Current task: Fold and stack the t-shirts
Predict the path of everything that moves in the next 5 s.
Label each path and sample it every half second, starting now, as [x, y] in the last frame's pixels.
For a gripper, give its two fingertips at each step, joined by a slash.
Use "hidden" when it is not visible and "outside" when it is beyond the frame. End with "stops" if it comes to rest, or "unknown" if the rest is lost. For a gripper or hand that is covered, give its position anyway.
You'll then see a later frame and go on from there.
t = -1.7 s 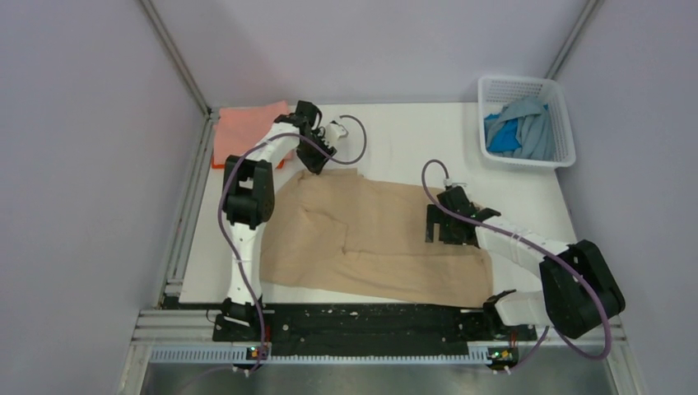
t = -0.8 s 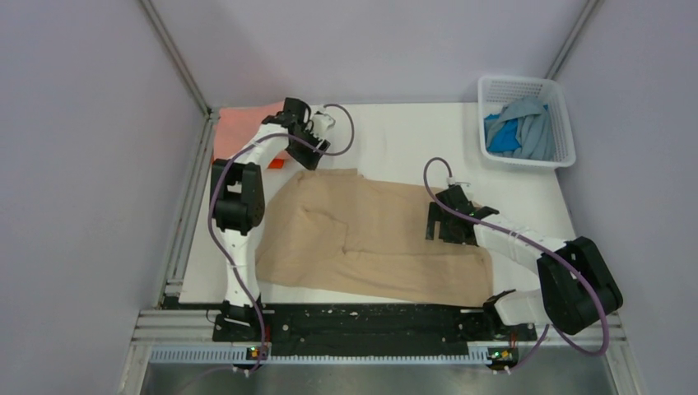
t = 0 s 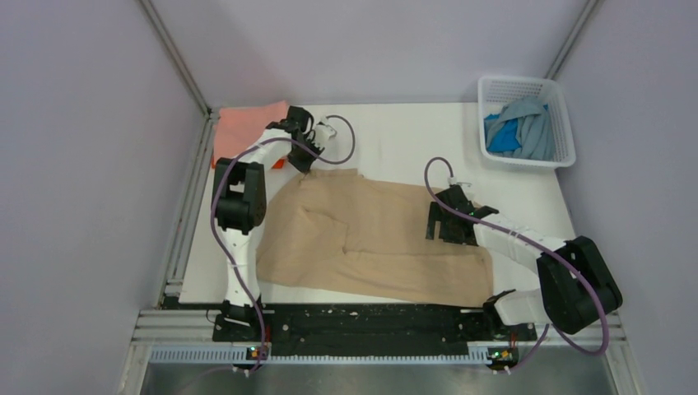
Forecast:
tan t-shirt: [369, 237] [366, 231] [364, 228] [364, 228] [364, 228] [364, 228] [364, 227] [364, 223] stops
robot's left gripper: [307, 172]/[307, 172] [296, 147]/[296, 147] [272, 145]/[300, 144] [333, 127]/[359, 129] [336, 145]/[361, 135] [346, 159]/[369, 146] [347, 157]/[369, 145] [358, 139]/[378, 125] [337, 130]/[351, 109] [311, 126]/[326, 107] [294, 163]/[318, 146]
robot's right gripper: [434, 234]/[463, 239] [438, 235]/[467, 241] [438, 234]/[468, 240] [438, 233]/[468, 237] [434, 231]/[464, 236] [432, 230]/[462, 235] [431, 229]/[461, 233] [431, 229]/[461, 233] [431, 228]/[461, 232] [428, 215]/[459, 220] [431, 221]/[462, 227]

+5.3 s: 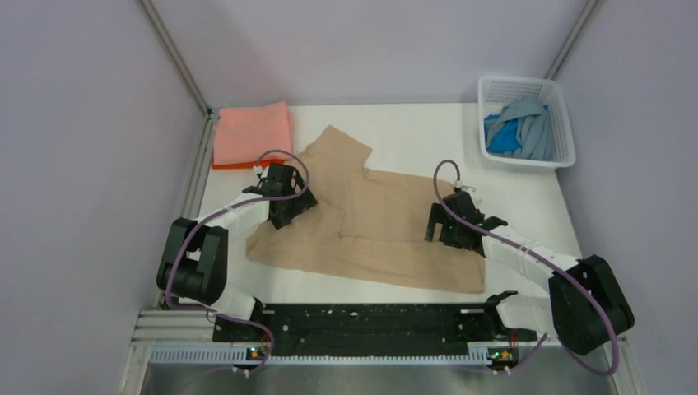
robot's left gripper: [291, 221]/[314, 205] [289, 244]/[311, 225] [284, 213]/[310, 195] [290, 135]/[315, 124] [298, 143]/[321, 136] [305, 145]/[321, 140] [309, 152]/[317, 150] [312, 154]/[312, 154] [313, 161]/[313, 161] [313, 159]/[313, 159] [304, 138]/[304, 138]
robot's right gripper: [430, 234]/[460, 241] [437, 218]/[467, 227] [446, 184]/[476, 193] [437, 173]/[466, 182] [438, 180]/[468, 188] [437, 182]/[467, 190] [437, 183]/[467, 190] [448, 179]/[478, 188] [450, 172]/[472, 182] [460, 174]/[462, 175] [456, 153]/[456, 153]

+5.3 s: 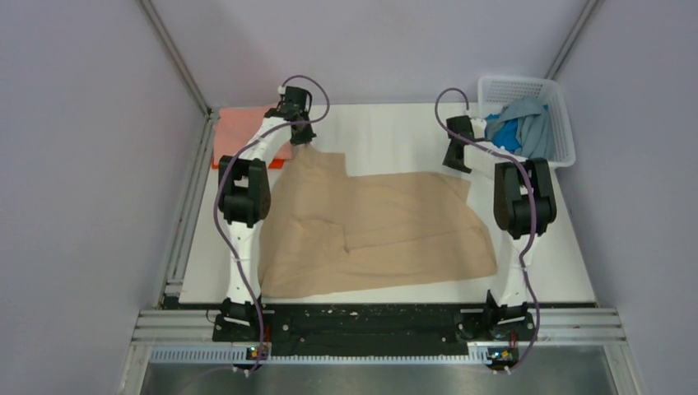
robot's left gripper: [307, 142]/[307, 142] [309, 149]/[309, 149] [309, 150]/[309, 150] [309, 152]/[309, 152] [307, 146]/[307, 146] [304, 128]/[304, 128] [316, 157]/[316, 157] [318, 189]/[318, 189] [317, 213]/[317, 213] [314, 239]/[314, 239] [308, 251]/[308, 251]
robot's right gripper: [453, 165]/[463, 168] [456, 175]/[468, 181] [456, 176]/[466, 183] [461, 188]/[469, 192] [460, 173]/[460, 173] [460, 147]/[461, 147] [449, 157]/[450, 157] [456, 168]/[456, 168] [469, 176]/[469, 176] [476, 186]/[476, 186] [483, 177]/[486, 177]

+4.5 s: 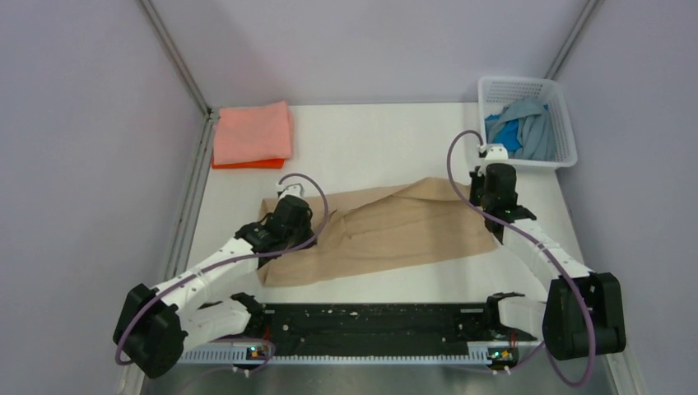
tan t-shirt: [377, 231] [379, 235] [380, 237] [380, 234] [379, 217] [362, 197] stops
robot's left gripper: [314, 238]/[314, 238] [308, 250]/[308, 250] [301, 272]/[321, 267] [307, 245]/[335, 235] [329, 192]/[350, 175] [374, 129]/[384, 110] [366, 127]/[375, 107] [356, 127]/[369, 109] [329, 154]/[356, 143] [310, 276]/[336, 266] [334, 275]/[334, 275]
robot's right gripper: [475, 186]/[476, 186] [483, 177]/[486, 176] [490, 194]/[524, 201] [437, 189]/[466, 193] [410, 213]/[436, 217] [364, 274]/[384, 261] [369, 277]/[389, 262] [380, 271]/[402, 255] [382, 260]/[407, 253] [387, 274]/[402, 274] [395, 280]/[396, 280]

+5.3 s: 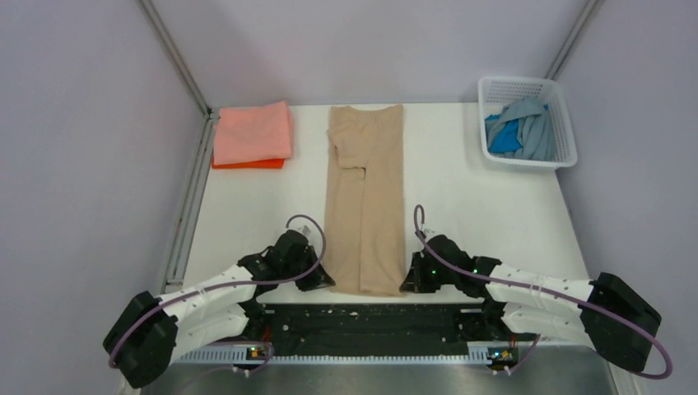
tan t-shirt: [365, 200] [365, 189] [364, 174] [364, 166] [364, 164] [364, 163] [364, 163] [364, 163] [364, 163] [364, 163] [369, 179]
robot's left gripper: [333, 282]/[333, 282] [344, 253]/[344, 253] [339, 204]/[339, 204] [340, 180]/[340, 180] [338, 179]/[340, 177] [318, 179]/[340, 164] [310, 235]/[333, 220] [308, 236]/[331, 220] [320, 220]/[331, 212] [331, 213]/[331, 213] [329, 231]/[329, 231]
robot's right gripper: [401, 288]/[401, 288] [391, 259]/[391, 259] [387, 199]/[387, 199] [393, 179]/[393, 179] [391, 173]/[396, 174] [388, 167]/[414, 168] [370, 178]/[391, 177] [370, 146]/[394, 144] [389, 191]/[412, 193] [386, 211]/[396, 212] [397, 233]/[397, 233]

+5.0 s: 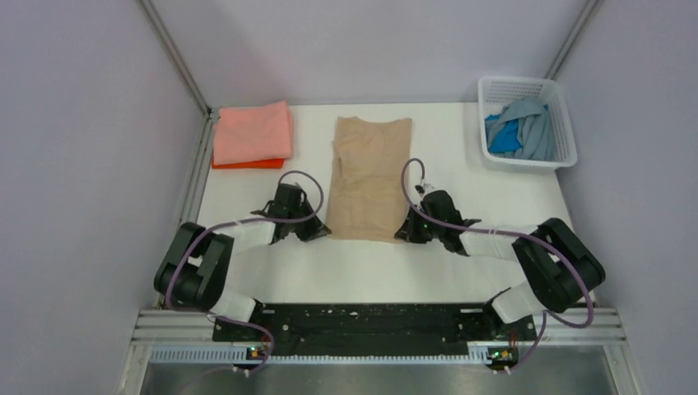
tan t-shirt: [370, 180] [371, 215] [372, 195] [372, 180] [372, 169] [375, 164] [380, 163] [381, 161] stops
robot's left gripper: [329, 233]/[329, 233] [329, 273]/[329, 273] [332, 225]/[332, 225] [330, 167]/[330, 167] [333, 139]/[333, 139] [344, 135]/[344, 135] [347, 137]/[347, 137] [346, 133]/[357, 126] [338, 128]/[360, 118] [360, 137]/[379, 126] [362, 131]/[376, 116]
robot's right gripper: [397, 236]/[397, 236] [405, 272]/[406, 272] [399, 232]/[399, 232] [408, 181]/[408, 181] [406, 153]/[406, 153] [409, 151]/[409, 151] [415, 147]/[415, 147] [418, 145]/[423, 147] [410, 136]/[433, 143] [383, 152]/[402, 157] [393, 137]/[411, 146]

